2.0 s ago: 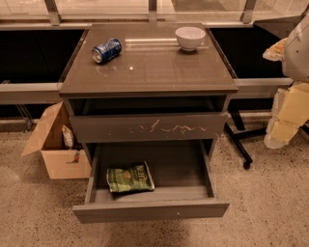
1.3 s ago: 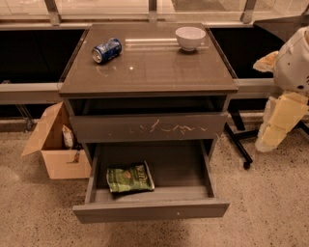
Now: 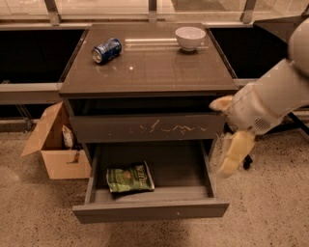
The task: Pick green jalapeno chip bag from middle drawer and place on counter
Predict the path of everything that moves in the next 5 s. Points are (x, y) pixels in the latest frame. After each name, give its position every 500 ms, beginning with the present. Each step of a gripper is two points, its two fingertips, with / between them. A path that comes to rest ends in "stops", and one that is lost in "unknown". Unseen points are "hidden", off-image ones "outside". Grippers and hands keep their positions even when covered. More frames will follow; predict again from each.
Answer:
robot gripper: (210, 106)/(222, 174) (184, 125)/(199, 190) (173, 137)/(191, 198) (167, 149)/(182, 204) (160, 162)/(173, 210) (159, 161)/(168, 208) (155, 159)/(165, 204) (149, 155)/(156, 197) (142, 154)/(146, 195) (137, 154)/(139, 194) (134, 155)/(136, 195)

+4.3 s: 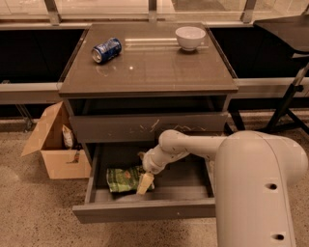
green jalapeno chip bag: (130, 178) (130, 178) (130, 178) (130, 178) (130, 178) (129, 178) (129, 178) (131, 177) (131, 173) (130, 169) (134, 160)
robot gripper: (138, 154)/(140, 194) (135, 154)/(137, 194) (132, 155)/(134, 195) (129, 157)/(131, 196) (126, 162)/(127, 197) (124, 169)/(126, 189) (126, 172)/(127, 184) (129, 171)/(130, 180) (129, 167)/(131, 176) (129, 163)/(130, 173) (133, 153)/(134, 164)

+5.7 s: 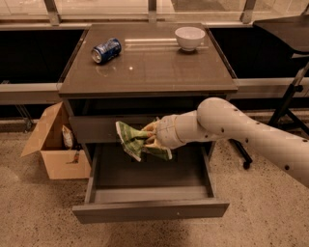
green jalapeno chip bag: (142, 142) (144, 119) (147, 97) (148, 72) (149, 52) (153, 45) (158, 57) (166, 68) (175, 68) (175, 65) (180, 124)
robot gripper: (141, 133)/(144, 146) (143, 110)/(146, 123) (145, 86)/(149, 101) (146, 61)/(149, 77) (148, 40)/(151, 57) (151, 25)/(154, 49) (150, 14)/(155, 57) (166, 0)/(168, 65) (178, 0)/(179, 64) (185, 0)/(182, 61) (191, 0)/(187, 54)

